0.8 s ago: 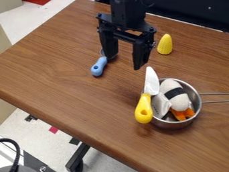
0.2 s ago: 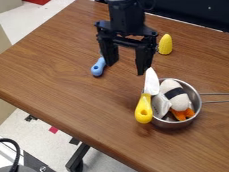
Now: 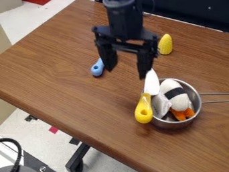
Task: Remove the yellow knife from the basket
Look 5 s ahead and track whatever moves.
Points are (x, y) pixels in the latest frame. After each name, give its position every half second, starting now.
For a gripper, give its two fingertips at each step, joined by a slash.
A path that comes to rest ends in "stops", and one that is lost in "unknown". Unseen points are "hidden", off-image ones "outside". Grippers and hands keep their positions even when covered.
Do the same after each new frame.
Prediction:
toy knife with yellow handle: (147, 96) (147, 96) (147, 96) (150, 96) (152, 96) (150, 89) (140, 75) (114, 58) (88, 47) (75, 41) (84, 21)
small steel pan: (172, 103) (172, 103) (172, 103) (175, 104) (178, 105) stops
plush sushi toy: (174, 99) (174, 99) (174, 99) (177, 101) (179, 103) stops
black robot gripper: (111, 70)/(143, 79) (119, 95)/(153, 103) (125, 110)/(159, 119) (131, 115)/(159, 122) (136, 115)/(157, 120) (134, 109)/(155, 113) (123, 94)/(145, 98) (93, 74)/(112, 80) (67, 61)/(82, 68) (56, 54)/(70, 59) (73, 39)/(90, 37)

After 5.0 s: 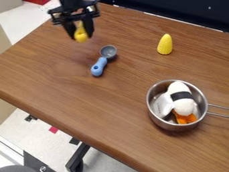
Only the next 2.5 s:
toy knife with yellow handle: (84, 21) (99, 17) (111, 24) (120, 34) (121, 38) (121, 38)
black robot gripper: (73, 39)/(90, 37) (99, 34)/(115, 28) (113, 40)/(128, 34) (124, 46)/(140, 40) (120, 43)/(142, 35) (117, 39)/(142, 30)

